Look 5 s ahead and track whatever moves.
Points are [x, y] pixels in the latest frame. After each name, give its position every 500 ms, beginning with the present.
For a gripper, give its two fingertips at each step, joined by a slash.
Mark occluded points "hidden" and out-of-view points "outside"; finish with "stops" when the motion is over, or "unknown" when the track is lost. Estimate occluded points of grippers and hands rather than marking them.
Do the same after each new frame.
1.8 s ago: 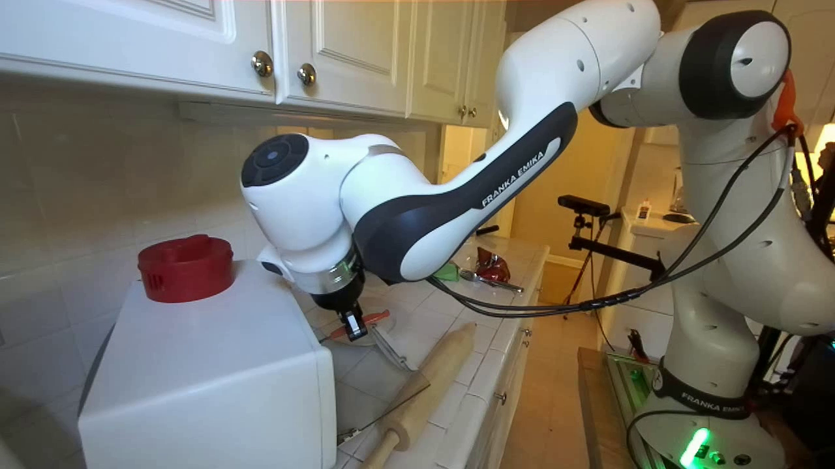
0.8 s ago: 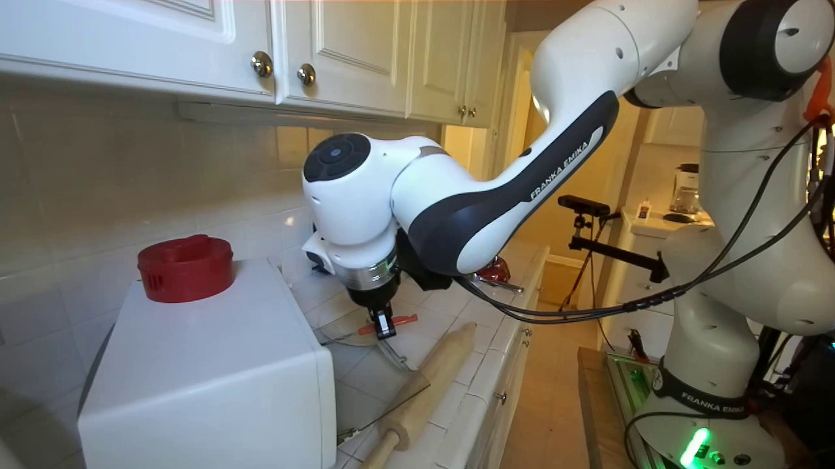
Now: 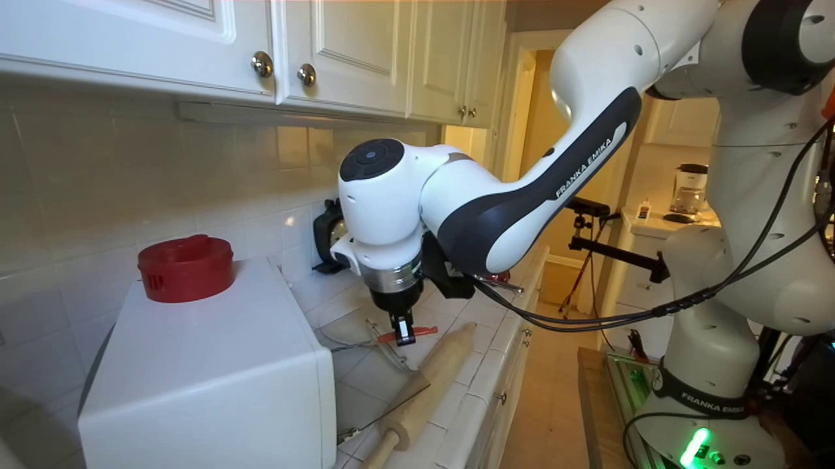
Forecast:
slotted spatula with orange handle: [369, 343] [373, 342] [377, 342] [382, 341] [392, 339] [405, 327] [419, 314] [434, 302] [445, 293] [450, 285] [447, 274]
green snack packet: hidden hidden hidden [296, 331] [313, 328] [329, 315] [349, 298] [371, 282] [390, 273] [401, 268] [399, 262]
gripper: [402, 330]/[403, 340] [404, 329]/[406, 339] [410, 329]/[412, 338] [417, 330]/[418, 339] [432, 330]/[433, 340] [444, 325]/[444, 335] [457, 316]/[456, 325] [472, 305]/[470, 313] [481, 298]/[479, 304] [483, 291]/[481, 296] [480, 278]/[477, 283]

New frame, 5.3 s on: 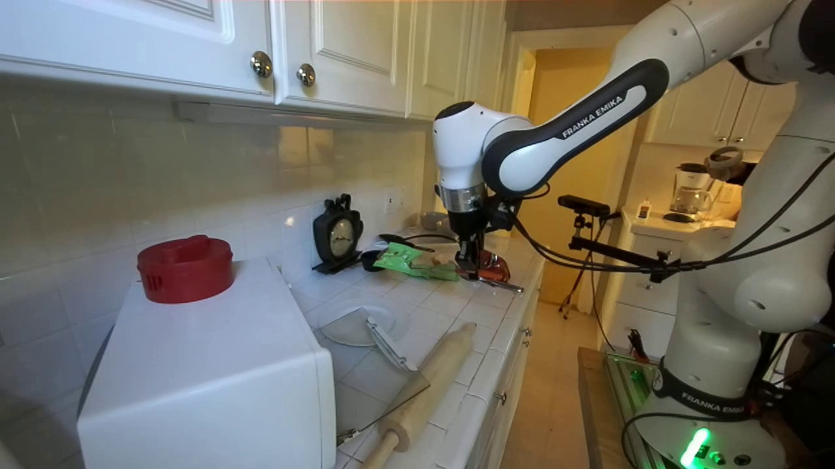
slotted spatula with orange handle: [445, 268] [441, 268] [439, 268] [436, 266] [428, 264] [416, 270] [412, 285] [417, 292] [421, 297] [428, 291] [439, 281]
green snack packet: [398, 258] [397, 270] [402, 272] [394, 281] [364, 324] stops
gripper: [475, 272]/[473, 277] [475, 272]/[472, 278] [479, 269]/[476, 275] [475, 264]/[473, 271] [466, 258]/[464, 265] [449, 268]/[447, 276] [453, 292]/[450, 300] [455, 303]/[452, 311] [459, 312]/[455, 319] [465, 308]/[461, 314] [472, 299]/[467, 304]

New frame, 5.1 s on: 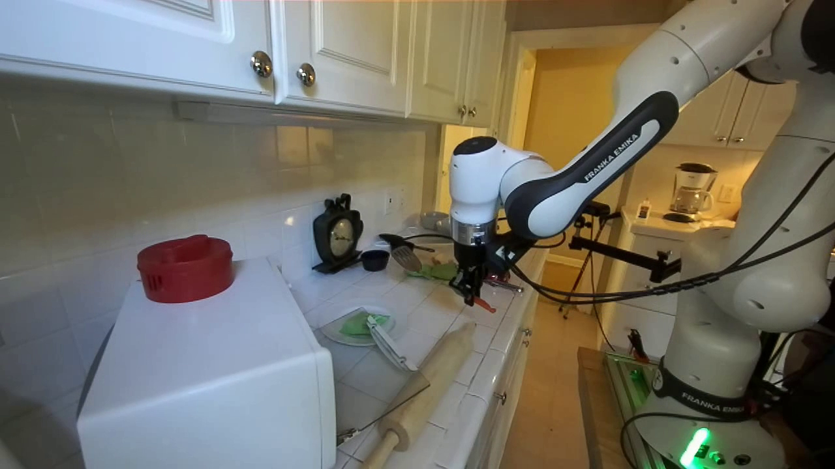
slotted spatula with orange handle: [441, 280] [453, 272] [465, 264] [457, 263] [440, 267] [434, 273] [436, 277] [437, 281] stops
gripper: [473, 297]/[468, 302] [483, 289]/[477, 293] [489, 282]/[483, 284] [474, 279]/[468, 281] [453, 283]/[447, 285] [448, 293]/[442, 293] [451, 298]/[444, 298] [451, 299]/[444, 299] [452, 303]/[445, 303] [455, 304]/[442, 304] [463, 298]/[437, 300]

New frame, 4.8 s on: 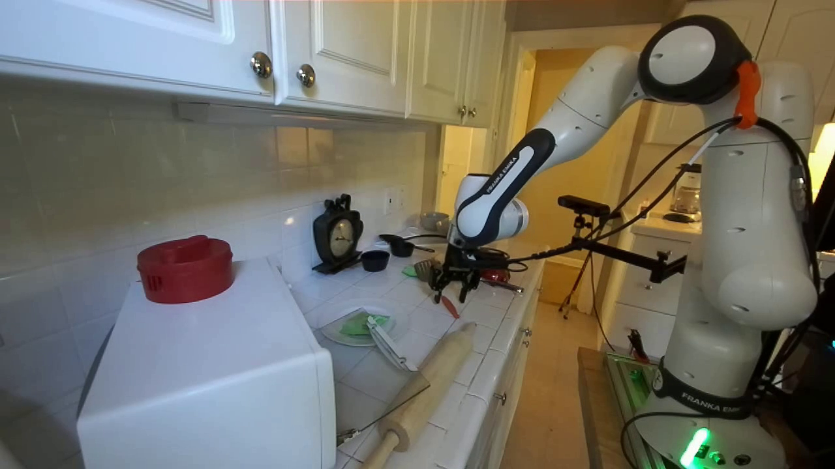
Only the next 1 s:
gripper: [460, 301]/[437, 301] [469, 294]/[446, 299] [488, 282]/[470, 298]

